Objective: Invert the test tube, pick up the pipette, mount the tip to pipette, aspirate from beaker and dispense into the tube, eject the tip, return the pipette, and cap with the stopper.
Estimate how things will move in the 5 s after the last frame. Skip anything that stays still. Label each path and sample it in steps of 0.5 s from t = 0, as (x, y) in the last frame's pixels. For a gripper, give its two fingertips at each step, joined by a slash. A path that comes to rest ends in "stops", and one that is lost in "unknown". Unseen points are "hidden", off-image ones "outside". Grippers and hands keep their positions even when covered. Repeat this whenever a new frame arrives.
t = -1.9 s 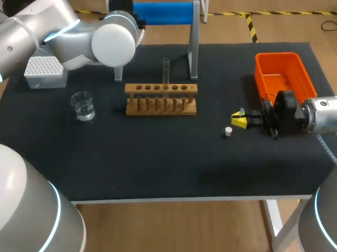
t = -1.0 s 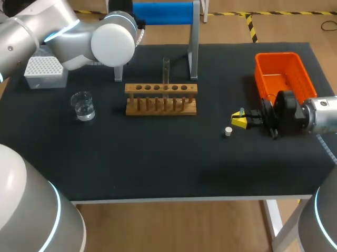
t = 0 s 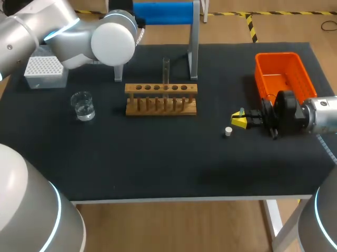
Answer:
white and blue pipette: hidden (124, 20) (125, 16) (123, 19) (120, 31) (117, 29) (123, 30) (141, 37) (166, 39) (180, 36) (186, 31)
robot's left gripper: (121, 13)/(128, 13) (124, 4)/(131, 6) outside (129, 0)/(134, 4) (127, 16)/(130, 20) (127, 15)/(128, 20) (126, 10)/(126, 14) (146, 22)/(148, 27) (172, 20)/(175, 26) (193, 9)/(197, 15) (194, 7)/(198, 12)

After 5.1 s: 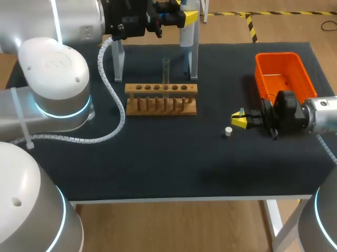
translucent blue pipette tip: (240, 116) (240, 116) (240, 116) (238, 115) (227, 110) (217, 105) (204, 100) (190, 95) (183, 93) (179, 92) (179, 91)
robot's right gripper: (230, 120)/(229, 119) (230, 120)/(229, 119) (230, 120)/(229, 119) (230, 120)/(229, 119) (229, 121)/(228, 119) (212, 111)/(212, 110) (191, 104)/(191, 103) (180, 99)/(180, 98) (173, 97)/(172, 95) (170, 96)/(170, 95) (169, 96)/(168, 94)

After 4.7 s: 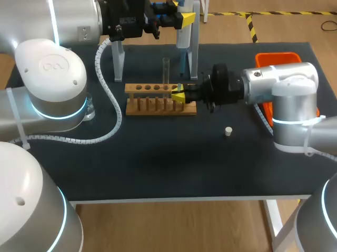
translucent blue pipette tip: (179, 92) (179, 91) (179, 90) (179, 88) (179, 86) (180, 85) (180, 84) (180, 83) stops
robot's right gripper: (169, 96)/(169, 95) (169, 96)/(169, 95) (170, 95)/(170, 93) (169, 92)/(169, 91) (170, 90)/(170, 89) (170, 89)/(170, 87) (170, 87)/(170, 86) stops

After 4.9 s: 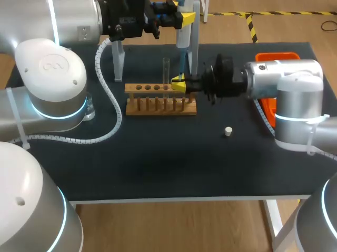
white and blue pipette: (184, 31) (184, 30) (184, 29) (184, 27) (183, 31) (183, 31) (183, 31) (177, 29) (143, 26) (110, 29) (87, 36)
translucent blue pipette tip: (180, 81) (179, 80) (179, 78) (178, 76) (179, 80) (179, 80) (179, 80) (173, 78) (143, 75) (115, 77) (96, 82)
robot's left gripper: (190, 8)/(194, 14) (190, 8)/(194, 13) (190, 6)/(195, 12) (191, 4)/(195, 10) (190, 8)/(195, 14) (190, 8)/(195, 14) (190, 8)/(195, 14) (190, 8)/(194, 14) (148, 3)/(153, 8) (100, 8)/(106, 12) (74, 21)/(80, 24)
robot's right gripper: (169, 85)/(169, 83) (169, 84)/(169, 82) (168, 81)/(168, 80) (168, 79)/(167, 77) (178, 101)/(175, 82) (207, 125)/(201, 101) (219, 132)/(214, 106) stops

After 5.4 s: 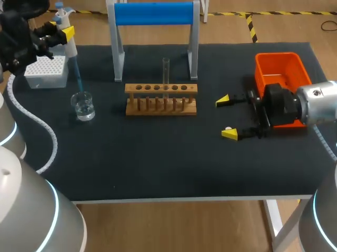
robot's right gripper: (219, 132)/(214, 106) (219, 132)/(214, 106) (219, 132)/(214, 106) (219, 132)/(214, 106) (219, 132)/(214, 106) (214, 131)/(209, 106) (168, 118)/(167, 94) (133, 123)/(135, 98) (117, 126)/(124, 102) (109, 129)/(120, 106) (109, 129)/(122, 108)

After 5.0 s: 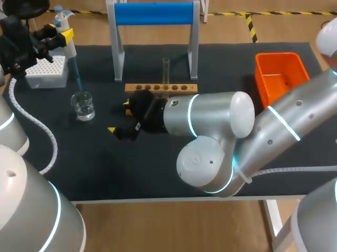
white and blue pipette: (67, 43) (67, 43) (67, 43) (67, 43) (68, 44) (69, 48) (71, 52) (72, 56) (73, 60) (75, 65) (75, 67)
translucent blue pipette tip: (80, 86) (80, 86) (80, 86) (80, 86) (80, 87) (80, 89) (82, 91) (83, 93) (83, 96) (83, 98) (83, 99)
robot's left gripper: (66, 25)/(71, 30) (66, 25)/(71, 30) (66, 25)/(71, 30) (66, 25)/(71, 30) (65, 26)/(71, 30) (66, 31)/(72, 35) (69, 36)/(74, 40) (71, 40)/(76, 45) (72, 46)/(78, 51) (74, 50)/(79, 55) (75, 54)/(80, 59)

